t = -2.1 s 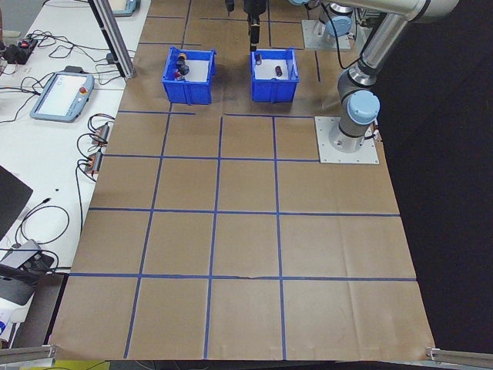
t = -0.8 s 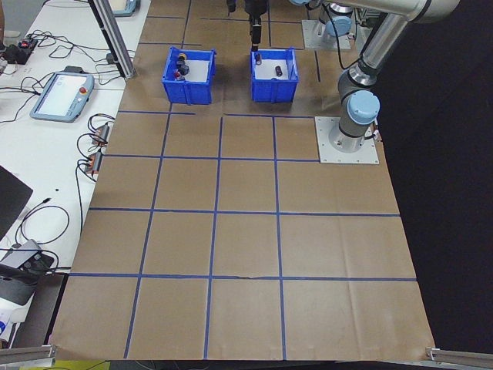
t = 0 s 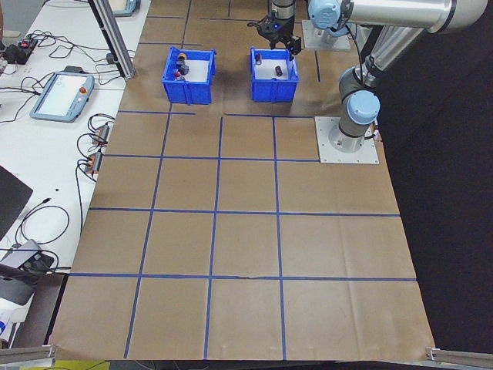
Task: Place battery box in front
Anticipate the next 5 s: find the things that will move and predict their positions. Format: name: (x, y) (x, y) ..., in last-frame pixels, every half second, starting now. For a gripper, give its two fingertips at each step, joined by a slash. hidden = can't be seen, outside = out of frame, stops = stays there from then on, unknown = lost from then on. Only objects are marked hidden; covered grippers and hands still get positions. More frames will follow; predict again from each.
blue bin with batteries: (274, 75) (274, 75) (274, 75) (274, 75) (274, 75) (274, 75) (273, 74) (272, 74) (272, 72) (264, 74) (250, 79)
blue bin with push buttons: (189, 76) (189, 76) (189, 76) (189, 76) (189, 76) (189, 76) (189, 76) (189, 76) (189, 75) (189, 59) (188, 32)
robot's left gripper: (291, 60)/(274, 50) (303, 55)/(282, 53) (305, 59)/(285, 59) (301, 66)/(282, 66) (302, 71)/(284, 71) (301, 71)/(283, 72) (293, 72)/(287, 72) (290, 68)/(290, 68) (289, 66)/(289, 66) (290, 65)/(290, 65) (281, 73)/(281, 73)
robot's right gripper: outside outside outside (226, 11)/(216, 1) (224, 30)/(206, 23) (220, 50)/(200, 46) (221, 64)/(202, 62) (217, 76)/(210, 76) (212, 75)/(212, 75) (200, 59)/(200, 59) (190, 24)/(190, 24)

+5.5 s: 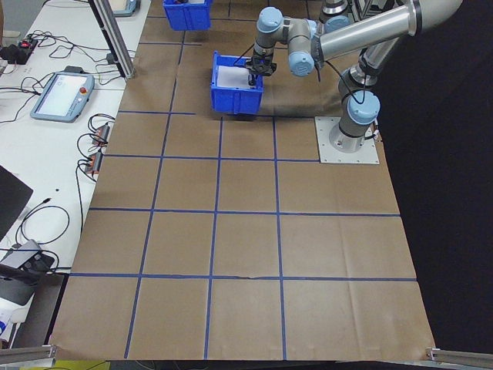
blue bin with batteries: (237, 83) (214, 72) (204, 71) (197, 72) (192, 72) stops
blue bin with push buttons: (188, 7) (213, 4) (223, 4) (231, 4) (238, 5) (244, 10) (253, 21) (262, 32) (264, 42) (264, 53) (264, 63)
robot's left gripper: (258, 78)/(258, 78) (236, 69)/(236, 69) (222, 60)/(222, 60) (219, 63)/(210, 61) (221, 69)/(203, 64) (225, 61)/(206, 53) (237, 55)/(226, 41) (244, 52)/(247, 38) (253, 47)/(257, 31) (252, 49)/(255, 33) (248, 52)/(251, 36)
robot's right gripper: (206, 0)/(206, 0) outside outside outside (254, 1)/(254, 1) (264, 6)/(264, 6) (274, 17)/(274, 17) (280, 27)/(280, 27) (281, 37)/(281, 37) (281, 49)/(281, 49) (290, 57)/(274, 57)

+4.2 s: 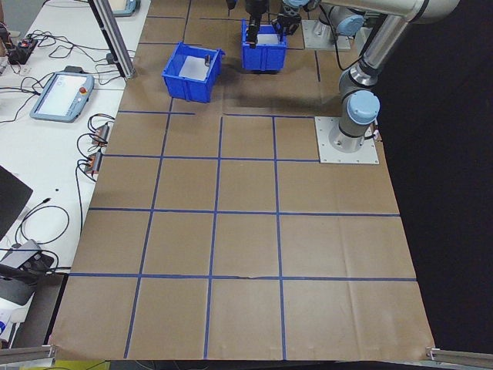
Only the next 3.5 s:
blue bin with push buttons: (264, 46) (264, 58) (264, 63) stops
robot's left gripper: (253, 48)/(257, 32) (250, 50)/(253, 34) (247, 53)/(250, 38) stops
robot's right gripper: (281, 43)/(281, 43) (282, 54)/(281, 54) (290, 58)/(273, 57) (287, 52)/(270, 49) (278, 29)/(260, 25) (263, 7)/outside outside outside

